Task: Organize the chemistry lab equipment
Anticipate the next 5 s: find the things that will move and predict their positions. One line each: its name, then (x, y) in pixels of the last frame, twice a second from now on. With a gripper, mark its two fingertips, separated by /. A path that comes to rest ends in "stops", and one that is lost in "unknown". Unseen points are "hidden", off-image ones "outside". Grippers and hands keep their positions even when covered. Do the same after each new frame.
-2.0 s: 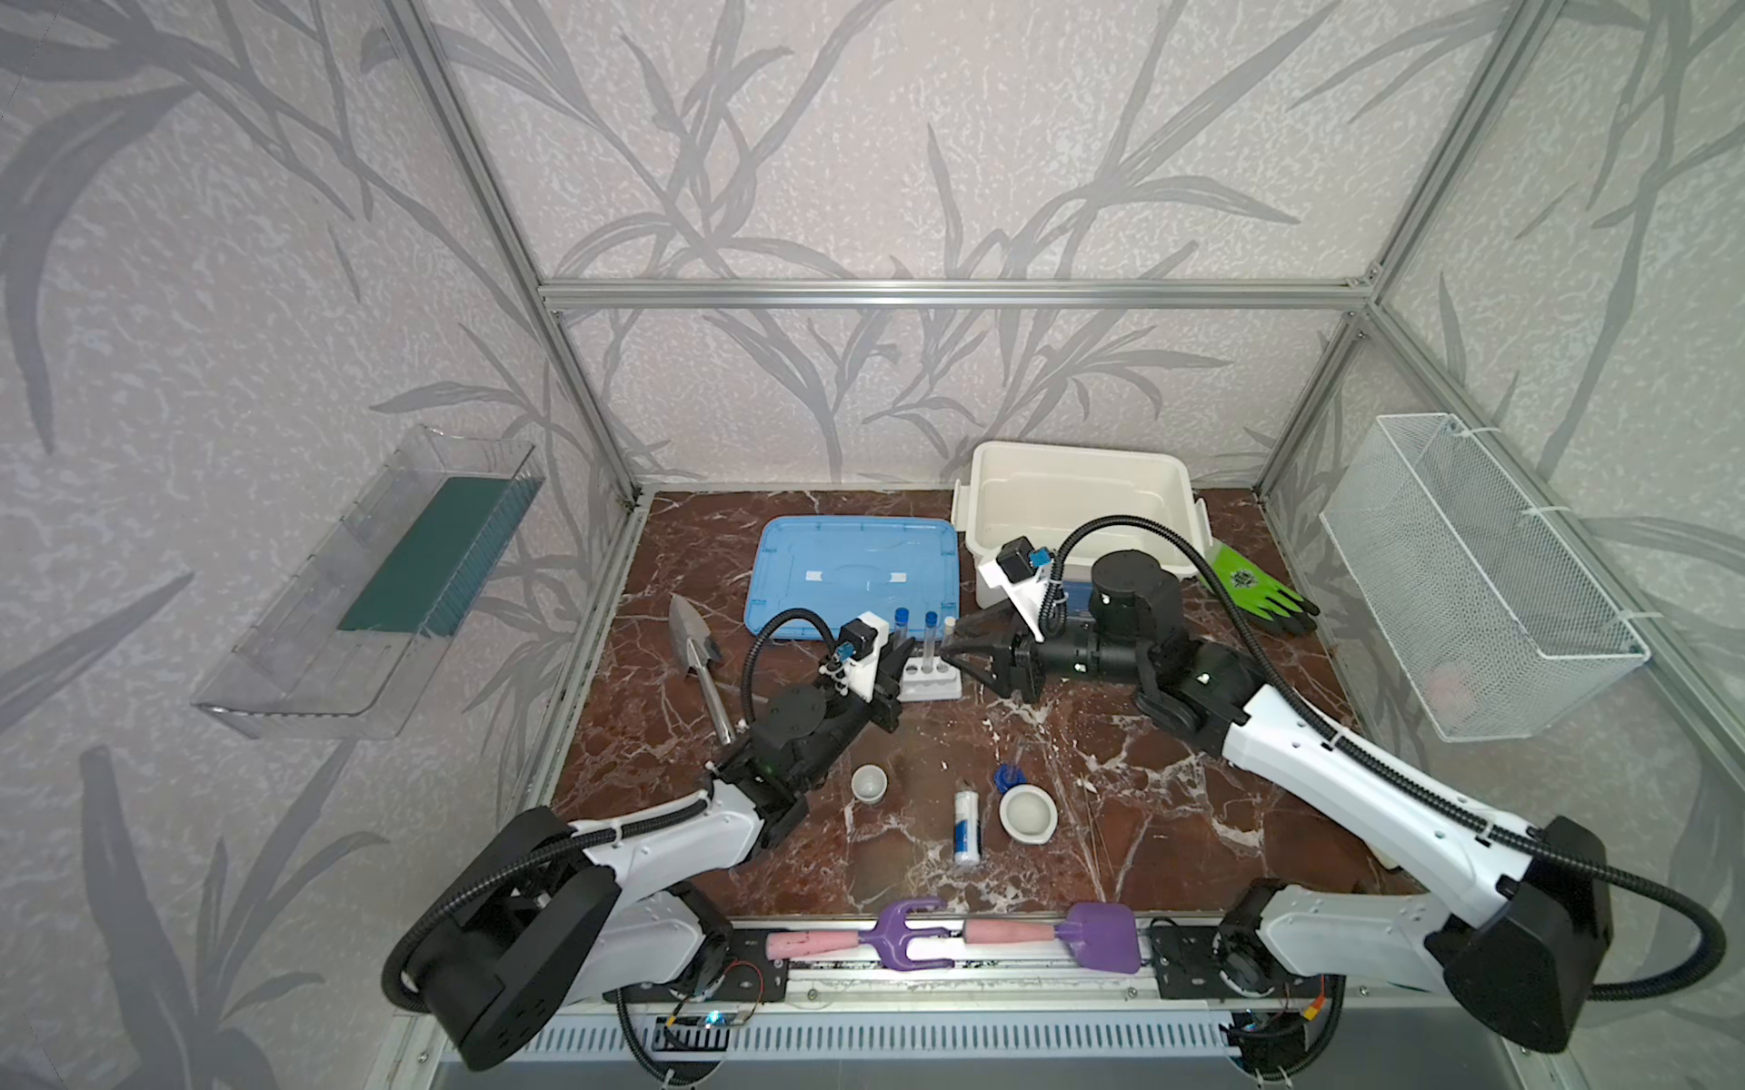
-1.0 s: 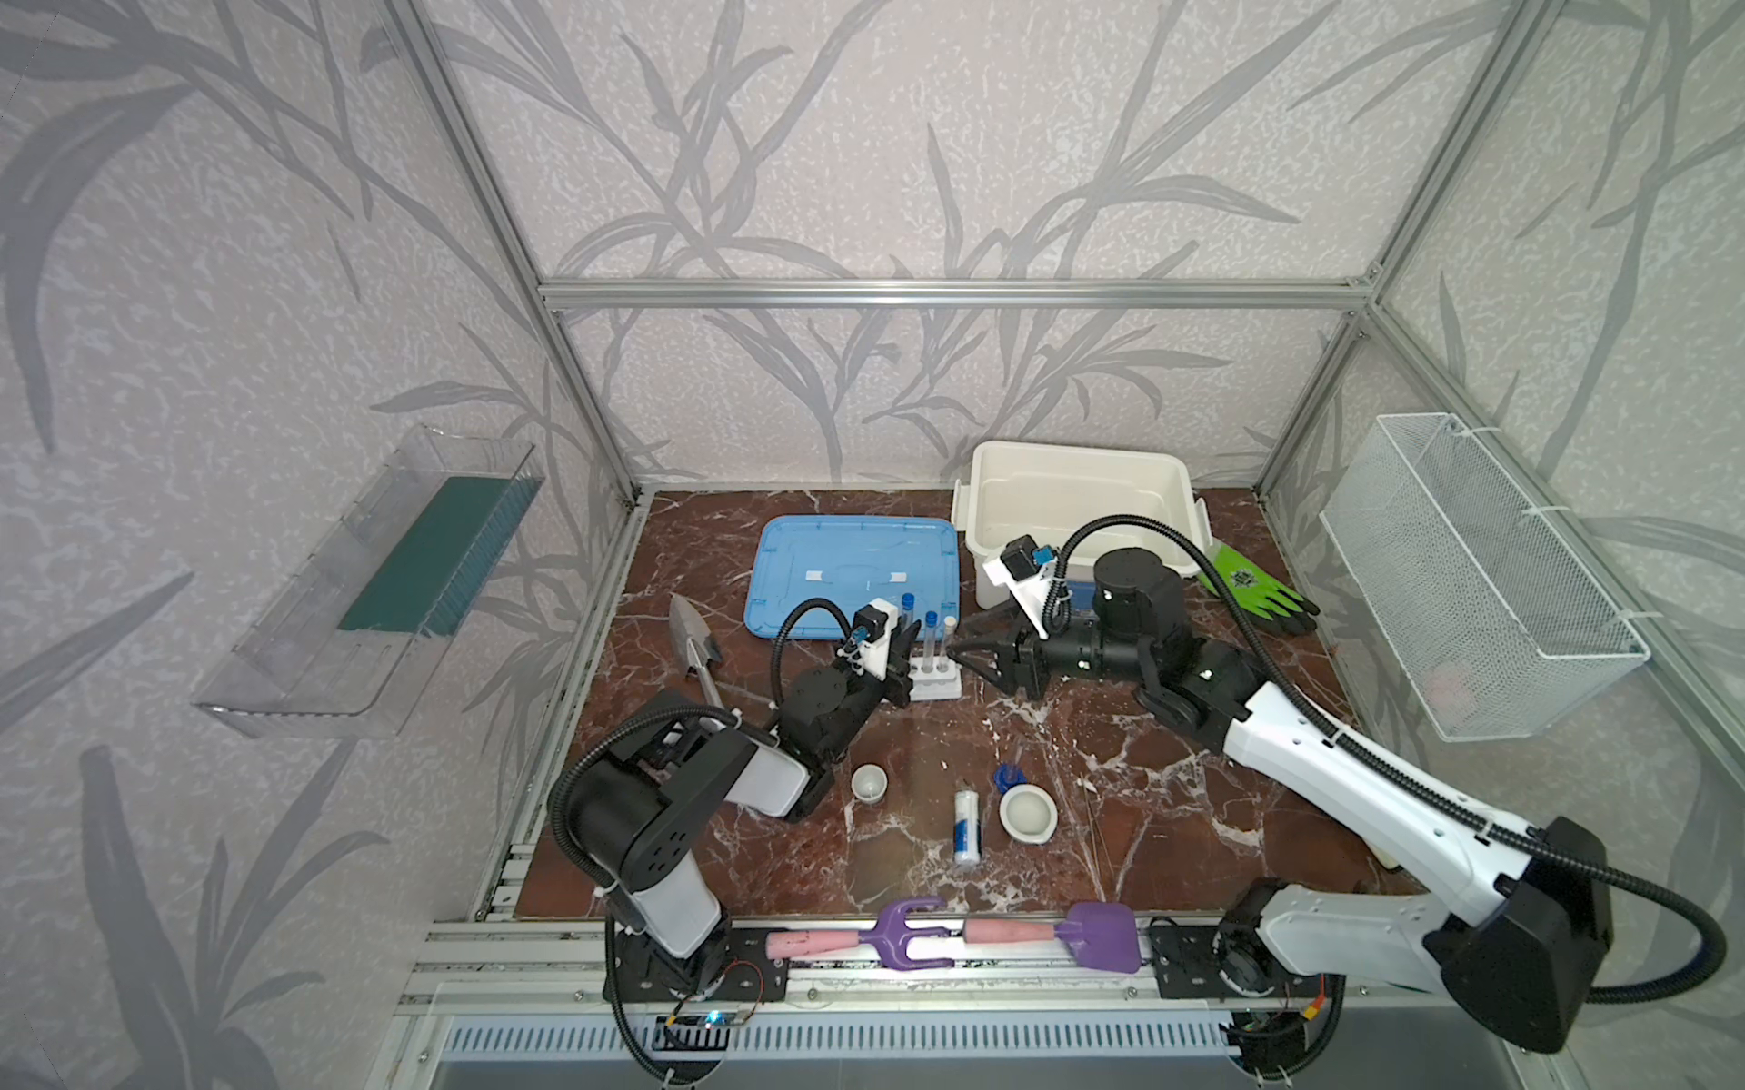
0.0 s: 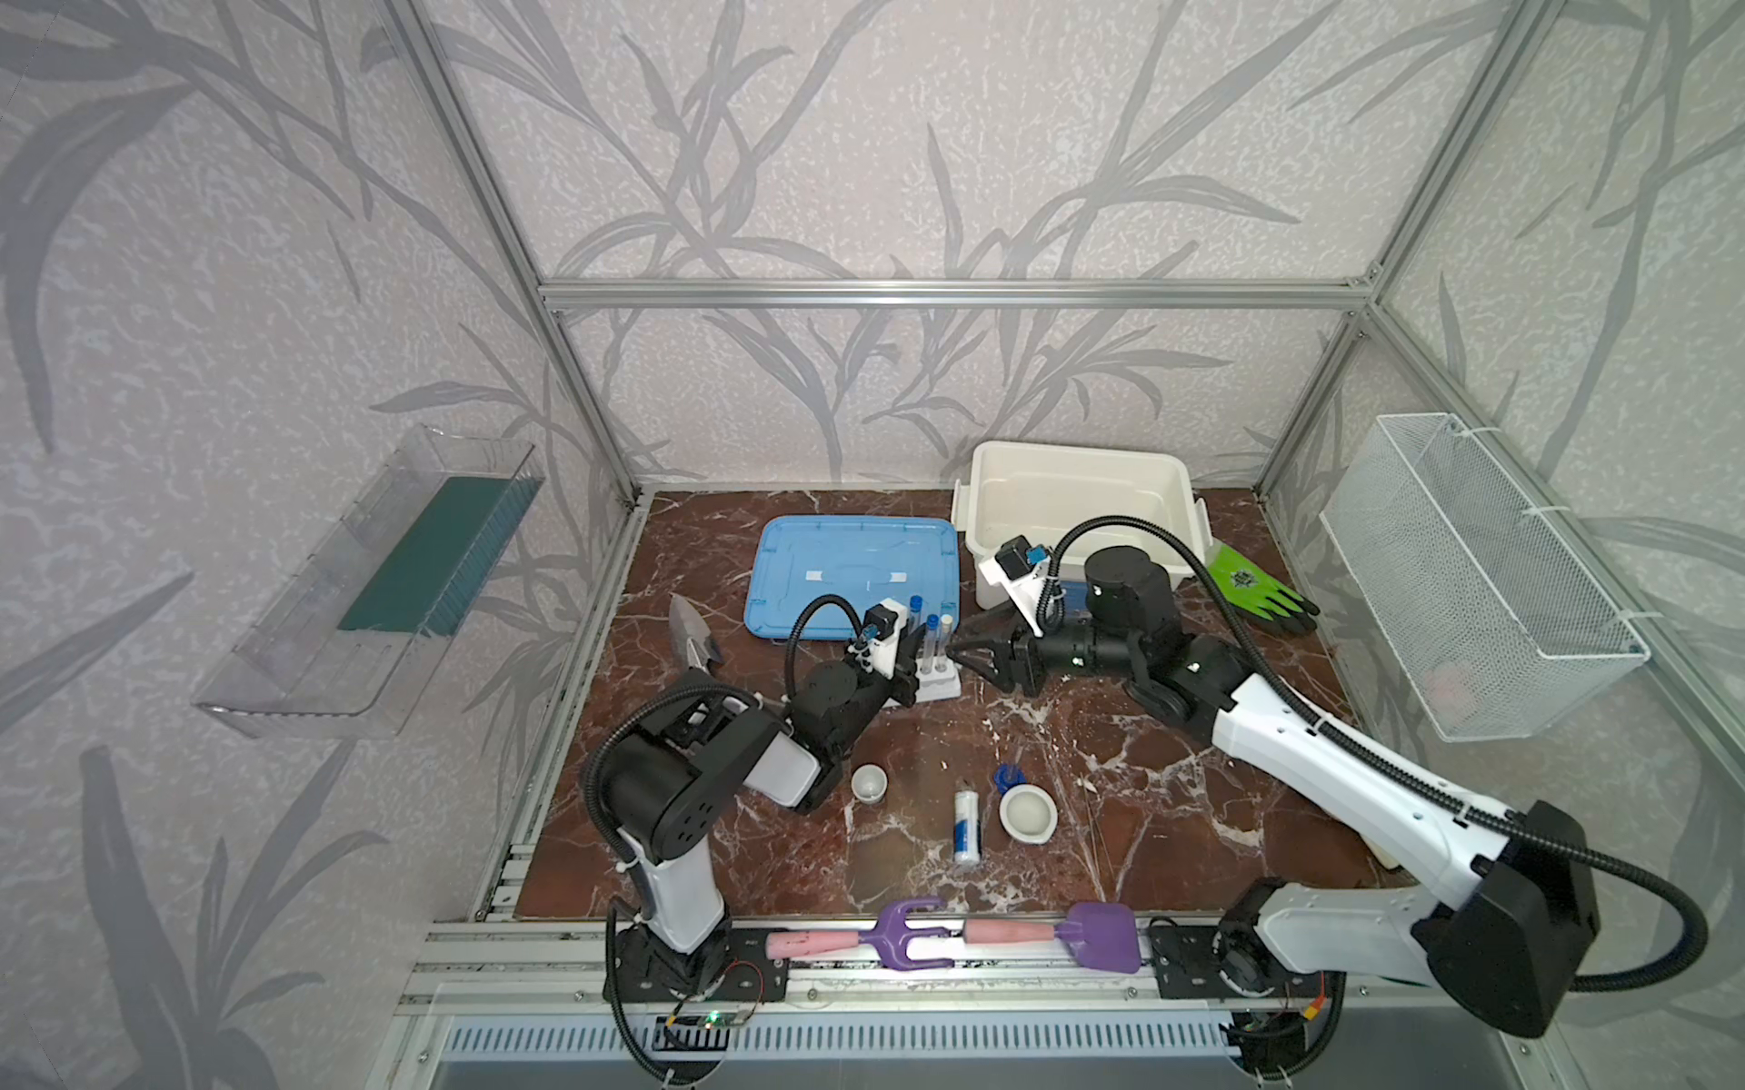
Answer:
robot's left gripper: (916, 622)/(923, 626) (917, 625)/(925, 630) (919, 623)/(932, 631) (907, 612)/(921, 620) (878, 593)/(894, 600) (875, 604)/(889, 611) (856, 619)/(870, 625) stops
robot's right gripper: (948, 650)/(962, 627) (948, 651)/(962, 629) (946, 652)/(961, 630) (945, 651)/(960, 630) (952, 630)/(972, 611) (948, 592)/(970, 576) (944, 603)/(965, 587) (932, 607)/(952, 590) (925, 610)/(945, 593) (909, 601)/(927, 583) (906, 617)/(926, 599)

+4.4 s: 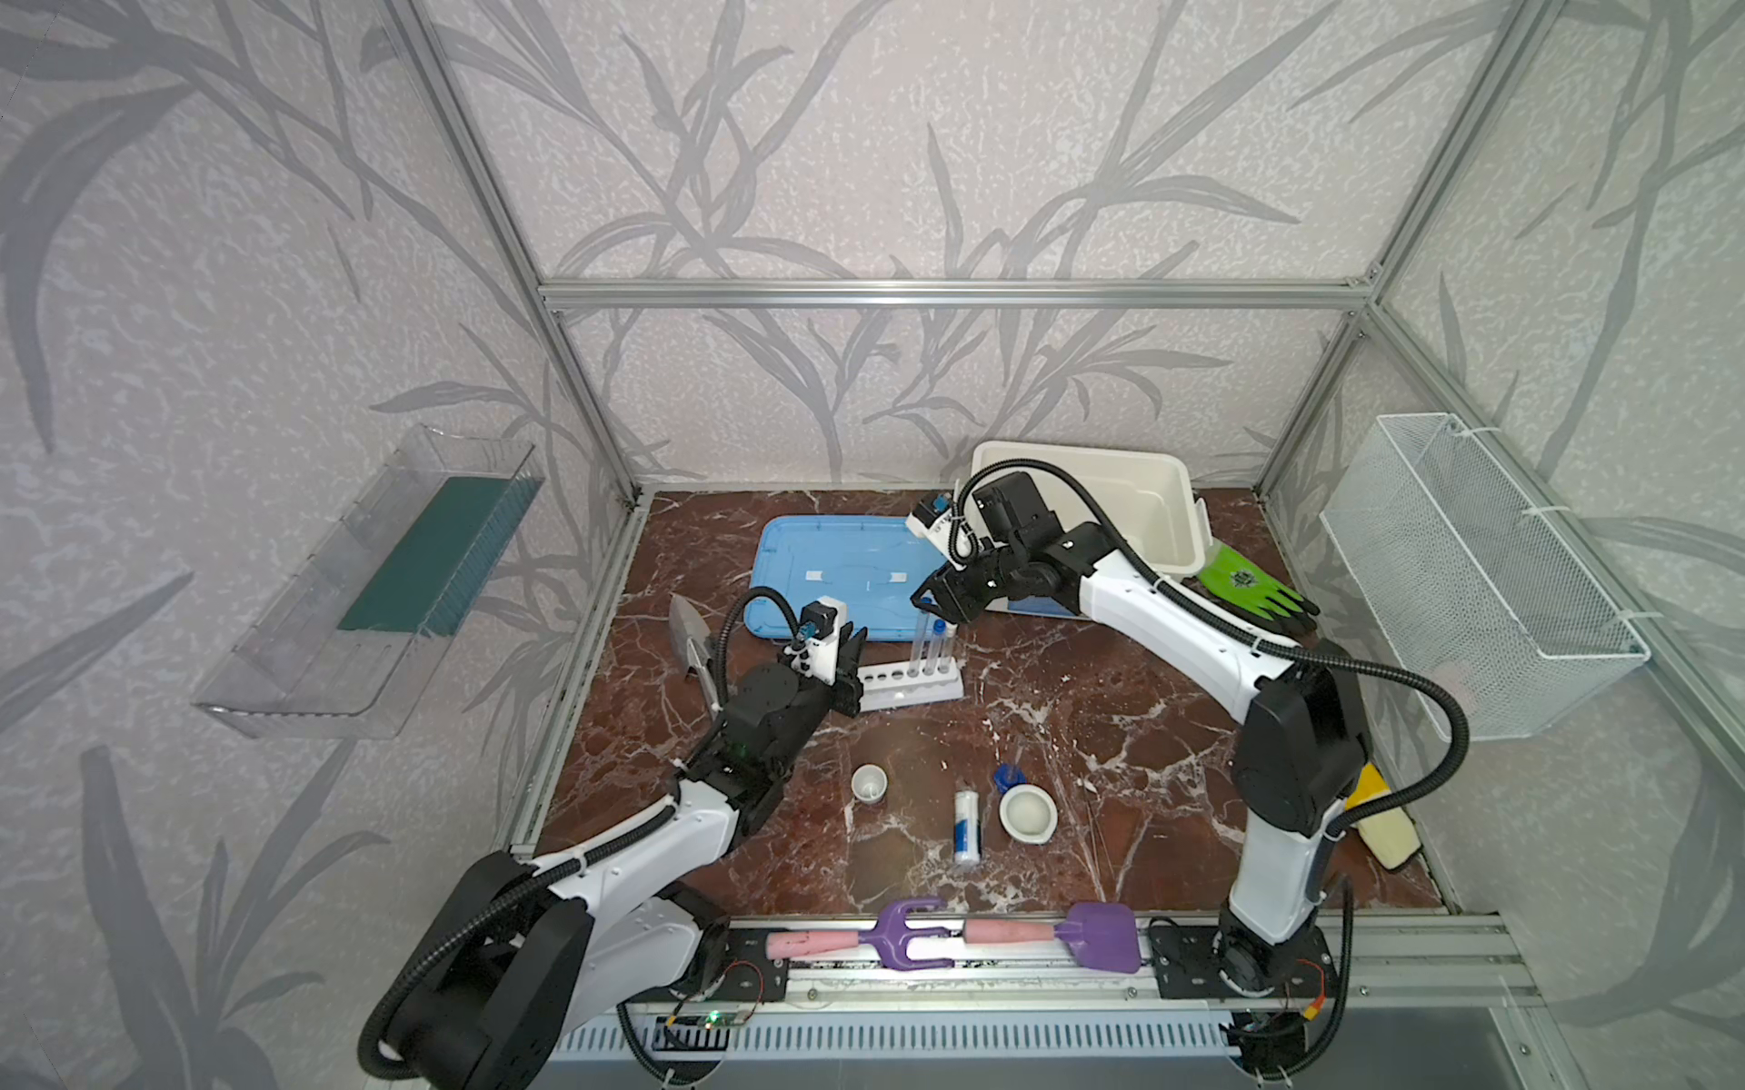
robot's left gripper: (851, 626)/(863, 631) (848, 626)/(860, 631) (844, 627)/(856, 631) (842, 628)/(854, 632) (841, 628)/(854, 632) (839, 627)/(852, 631) (840, 627)/(853, 632) (838, 620)/(858, 627) (825, 597)/(864, 609) (785, 617)/(840, 631) (797, 612)/(854, 638)
robot's right gripper: (912, 602)/(930, 584) (906, 614)/(926, 595) (903, 620)/(920, 602) (901, 623)/(919, 606) (899, 627)/(915, 609) (900, 636)/(915, 618) (914, 618)/(931, 598) (981, 634)/(1005, 613) (1017, 652)/(1048, 630) (1051, 718)/(1097, 686) (1032, 780)/(1077, 747)

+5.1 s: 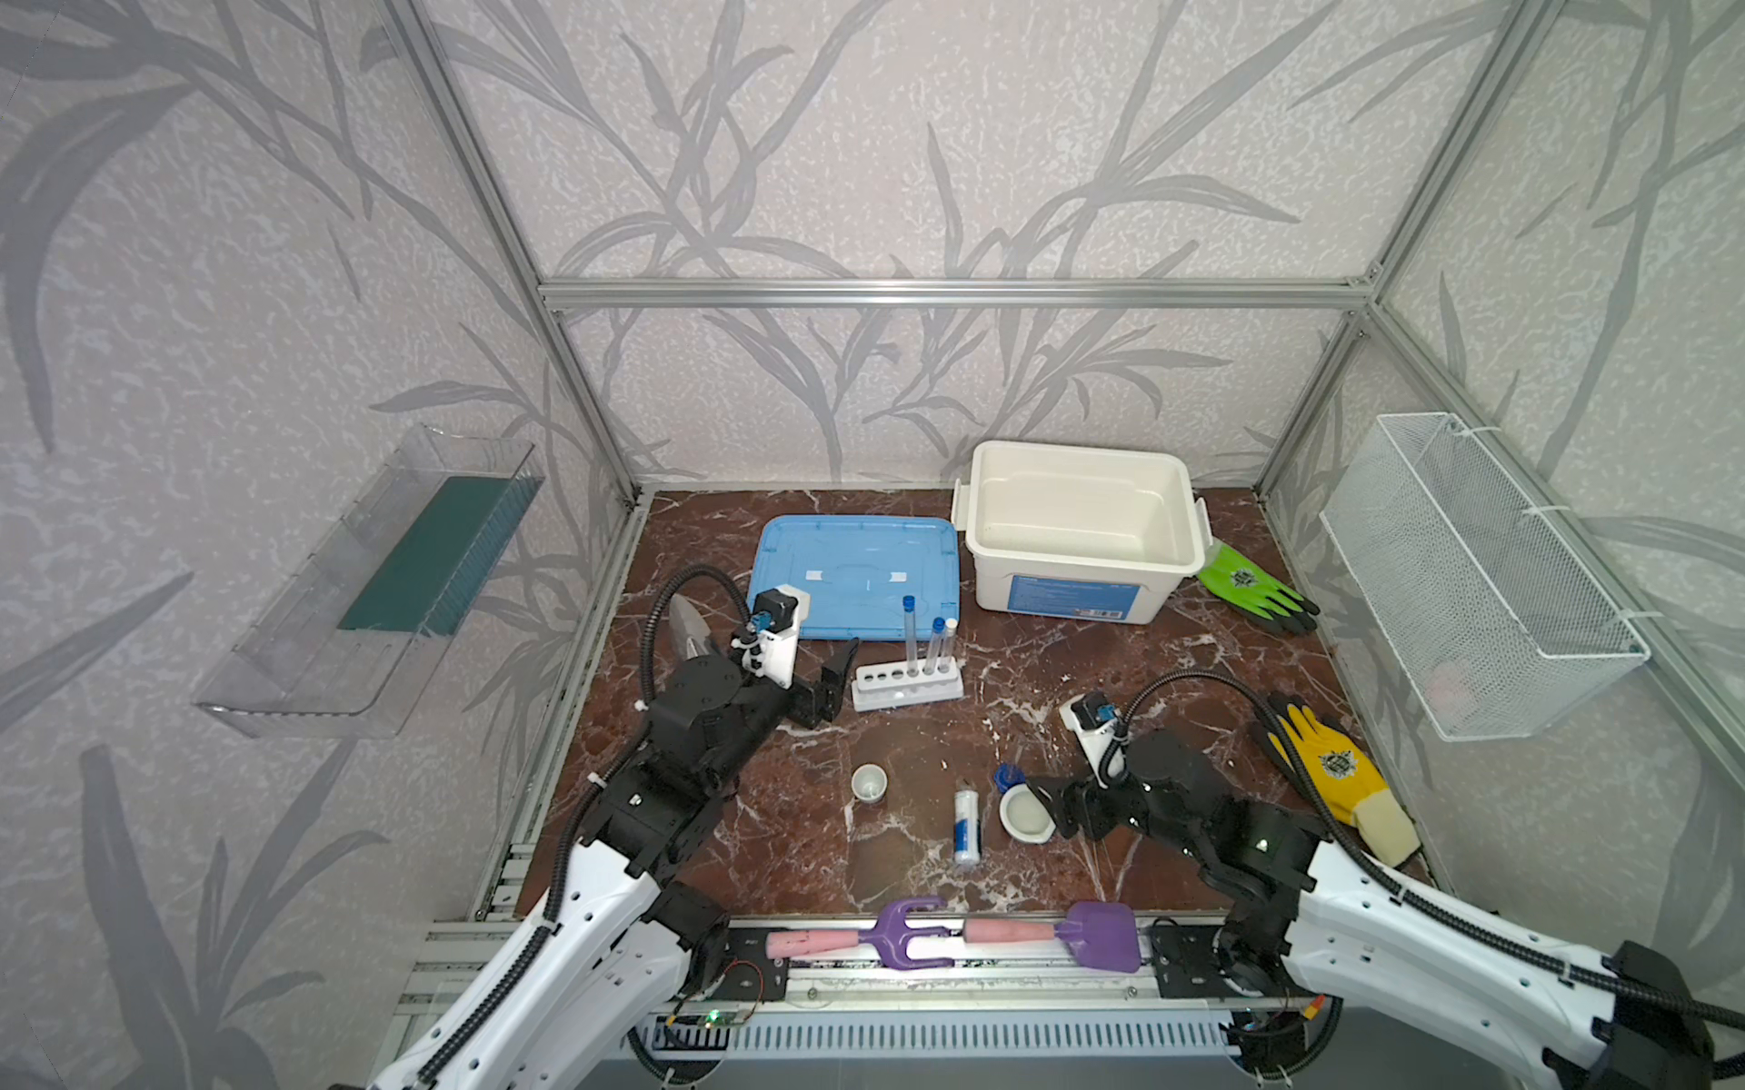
clear cylinder with blue base: (1001, 760) (1001, 760) (1001, 760) (1001, 760) (1001, 760) (1001, 755) (1007, 681) (1021, 591) (1021, 525) (1006, 514) (1003, 524)
robot's right gripper: (1029, 781)/(1073, 747) (1015, 767)/(1052, 736) (999, 759)/(1025, 737) (998, 753)/(1016, 737) (999, 748)/(1009, 739) (998, 739)/(1007, 731) (1001, 668)/(1010, 659) (1019, 553)/(1031, 545) (1012, 476)/(1025, 470) (995, 458)/(1006, 453) (993, 474)/(1003, 470)

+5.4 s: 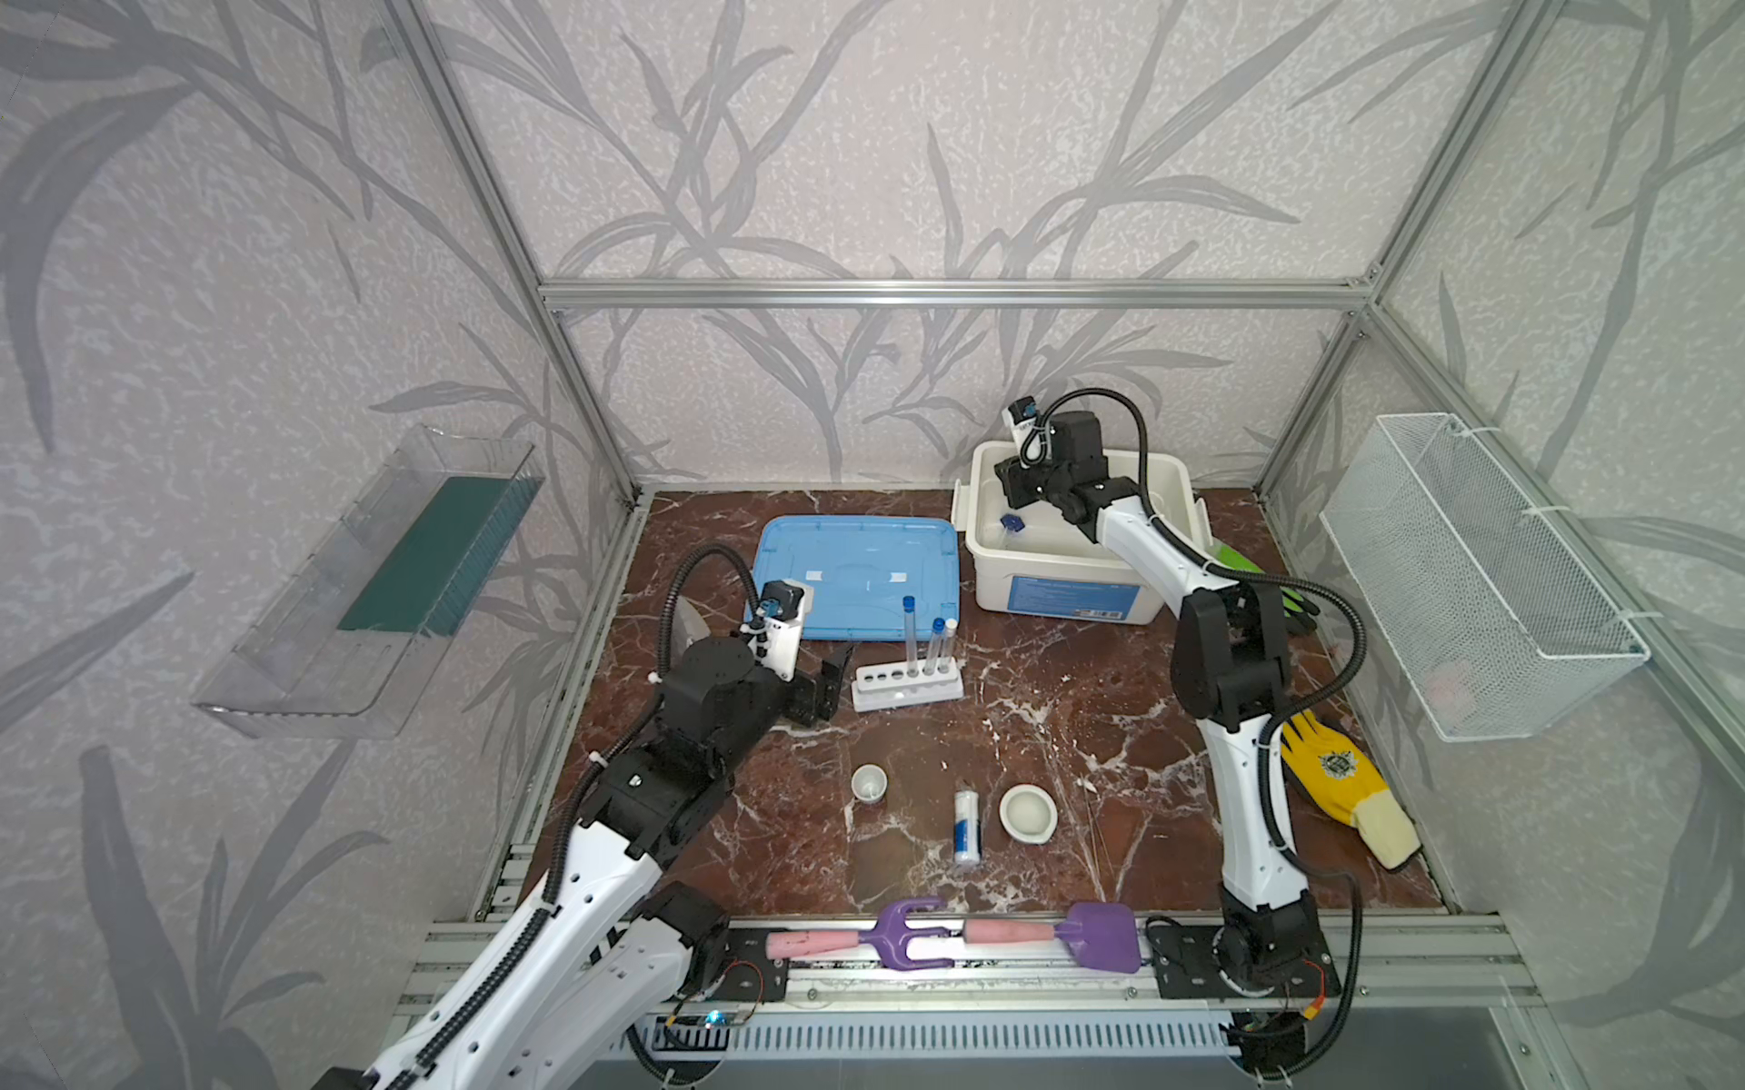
small white crucible: (867, 782) (867, 782) (867, 782) (867, 782) (867, 782) (865, 782) (864, 782) (868, 784) (881, 755) (929, 647) (993, 546)
robot's left gripper: (792, 622)/(849, 645) (806, 646)/(858, 677) (825, 719)/(864, 756) (832, 758)/(859, 791) (844, 762)/(859, 781) (859, 765)/(867, 775) (858, 771)/(865, 781) (861, 775)/(862, 777) (870, 757)/(870, 758) (923, 626)/(924, 627) (995, 505)/(996, 506)
robot's right gripper: (995, 466)/(1007, 462) (1010, 470)/(1032, 460) (1056, 526)/(1083, 516) (1061, 560)/(1088, 550) (1059, 562)/(1086, 553) (1061, 561)/(1088, 552) (1061, 562)/(1088, 554) (1063, 565)/(1089, 558) (1064, 565)/(1091, 557) (1068, 562)/(1095, 555) (1069, 575)/(1095, 570)

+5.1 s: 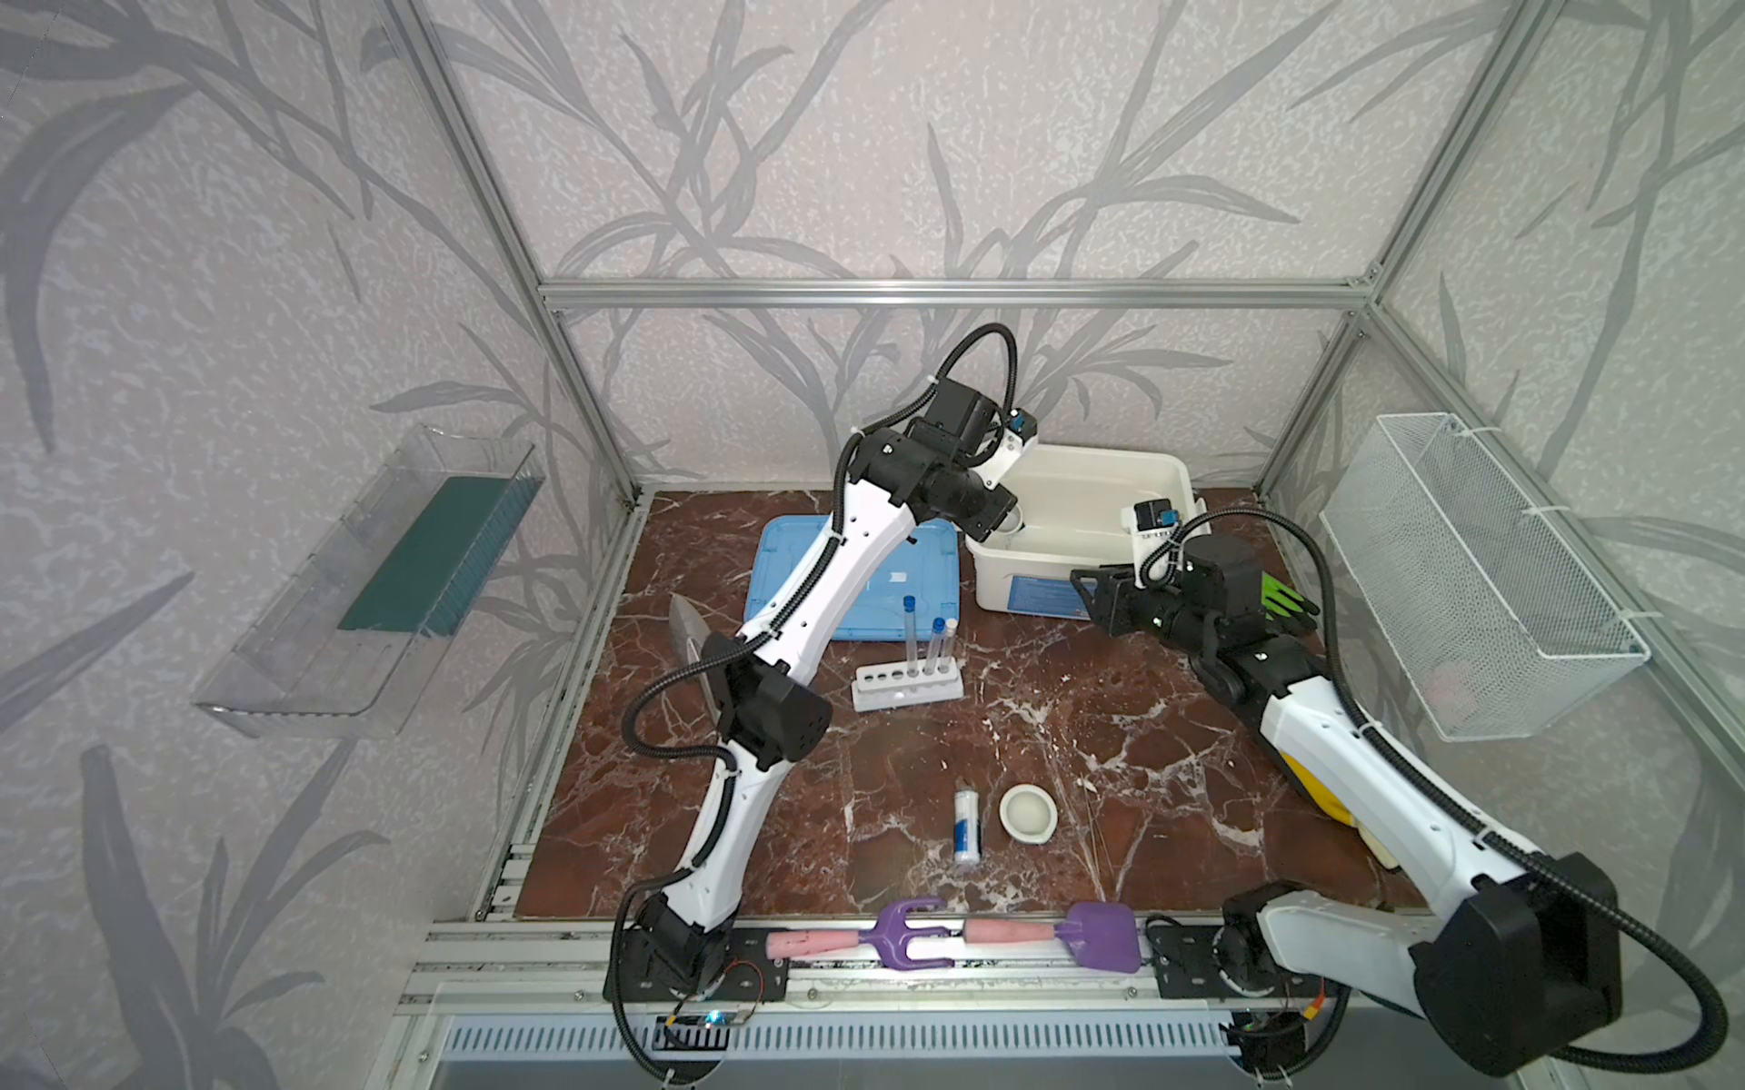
small white crucible: (1006, 526) (1009, 523) (1009, 526) (1003, 526) (1004, 532) (1010, 542) (1016, 551) (1028, 577) (1028, 594) (1019, 603) (1017, 611)
white plastic bin: (1080, 529) (1080, 529) (1080, 529) (1080, 531) (1080, 540) (1081, 553) (1082, 567) (1082, 580) stops
robot's left gripper: (997, 508)/(998, 509) (1003, 510)/(1004, 511) (1004, 515)/(1005, 515) (993, 516)/(994, 516) (993, 515)/(994, 516) (995, 516)/(996, 516) (1008, 533)/(1009, 534) (1027, 569)/(1028, 570) (1022, 582)/(1023, 583) (1012, 598)/(1013, 599) (1010, 610)/(1011, 611)
robot's right gripper: (1071, 575)/(1097, 570) (1108, 570)/(1144, 575) (1172, 550)/(1211, 581) (1175, 539)/(1213, 571) (1174, 549)/(1198, 569) (1177, 559)/(1190, 570) (1194, 586)/(1206, 596) (1194, 616)/(1207, 626) (1197, 624)/(1217, 634) (1195, 606)/(1231, 622) (1195, 604)/(1231, 620)

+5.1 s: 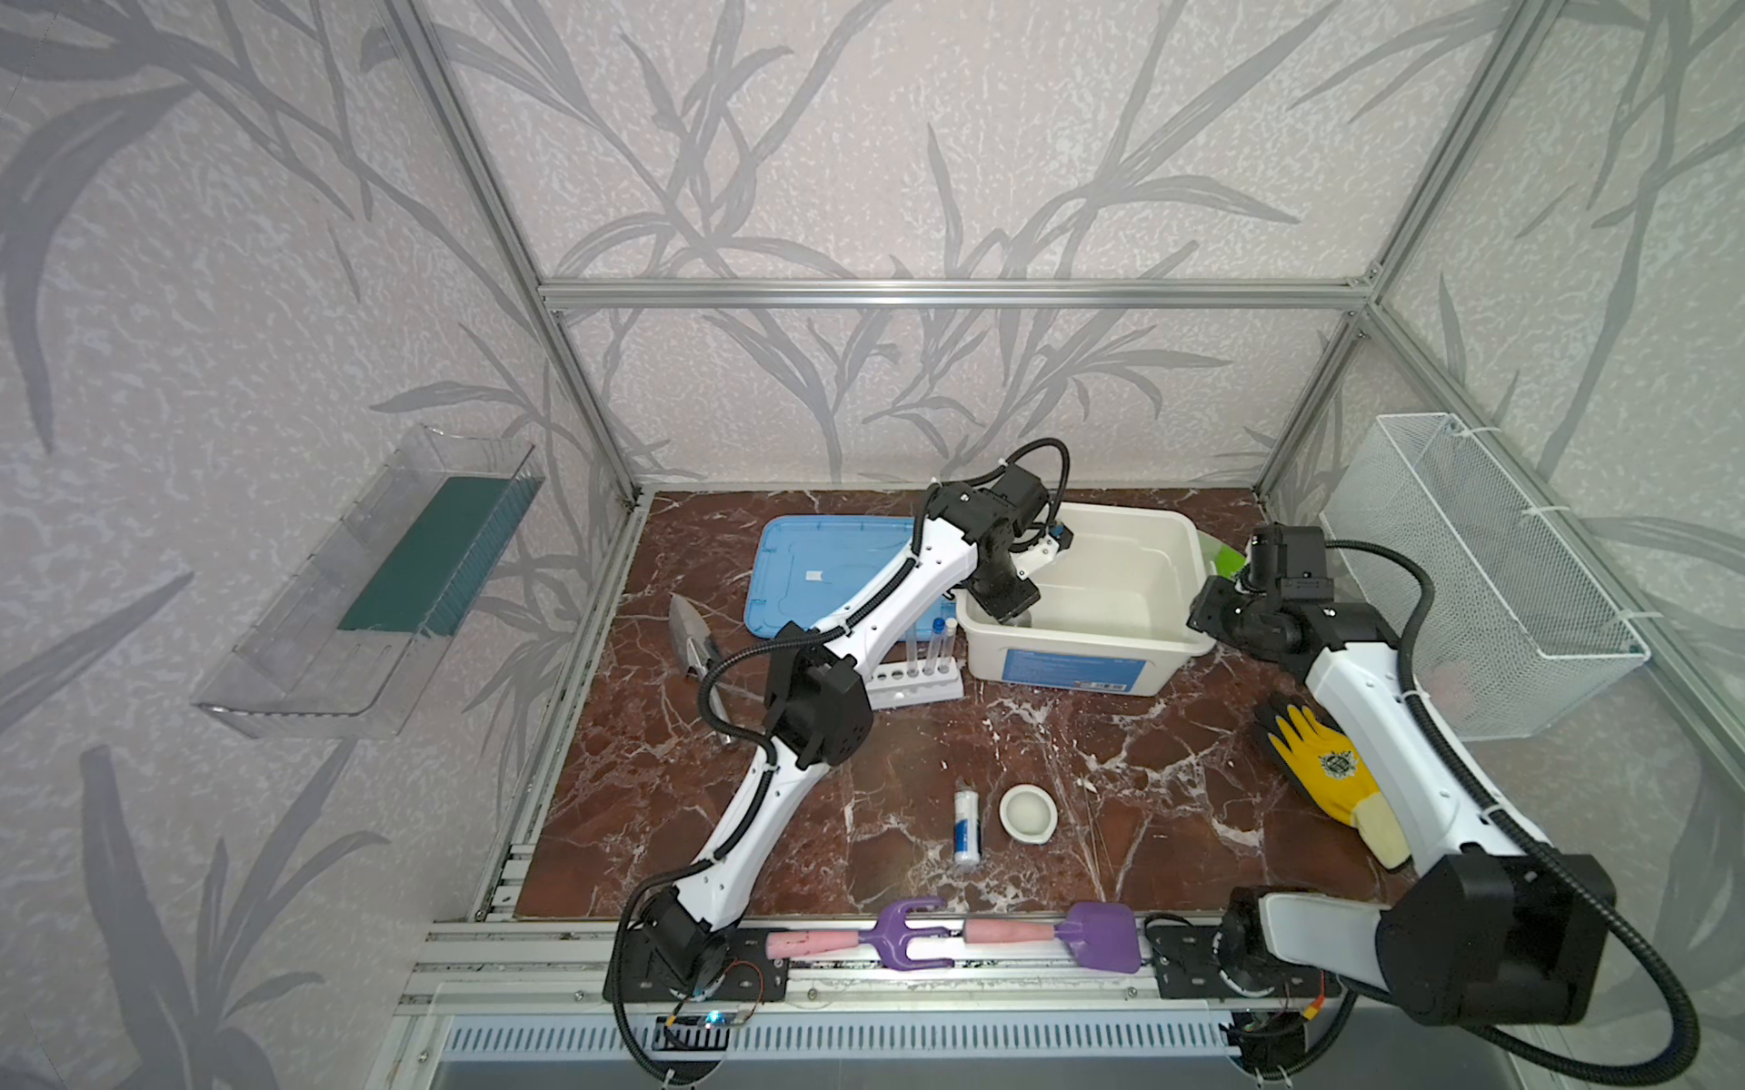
robot's left gripper: (1013, 611)/(1013, 612) (1030, 624)/(1031, 625) (1031, 609)/(1032, 610) (1022, 613)/(1022, 614) (1027, 623)/(1028, 624) (1028, 630)/(1029, 631) (1020, 618)/(1034, 633) (1039, 551)/(1064, 579) (1007, 470)/(1045, 504) (827, 523)/(879, 539) (784, 581)/(834, 589)
robot's right gripper: (1194, 604)/(1230, 620) (1190, 601)/(1226, 618) (1181, 606)/(1216, 622) (1171, 606)/(1204, 622) (1171, 604)/(1204, 621) (1171, 604)/(1204, 621) (1170, 603)/(1206, 621) (1185, 582)/(1229, 601) (1140, 600)/(1193, 601) (1070, 698)/(1114, 680) (1037, 782)/(1073, 761)

